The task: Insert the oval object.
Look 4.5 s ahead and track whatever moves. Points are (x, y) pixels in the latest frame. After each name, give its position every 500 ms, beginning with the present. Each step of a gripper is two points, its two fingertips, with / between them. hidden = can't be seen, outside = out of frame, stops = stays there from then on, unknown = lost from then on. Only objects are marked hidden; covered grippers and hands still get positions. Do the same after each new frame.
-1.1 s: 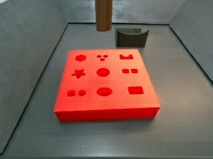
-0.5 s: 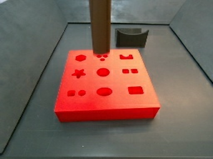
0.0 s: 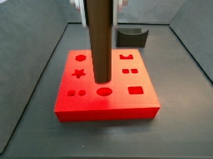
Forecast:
brown oval peg: (101, 35) (109, 43) (115, 52) (117, 55) (113, 55) (108, 56) (105, 58) (105, 60) (106, 62) (106, 67)
gripper: (113, 25)/(88, 26) (119, 30)/(95, 30) (128, 48)/(107, 45) (130, 44)/(109, 42) (119, 44)/(99, 42) (118, 47)/(98, 45) (114, 50)/(94, 47) (113, 53)/(93, 50) (118, 55)/(99, 52) (116, 62)/(97, 58)

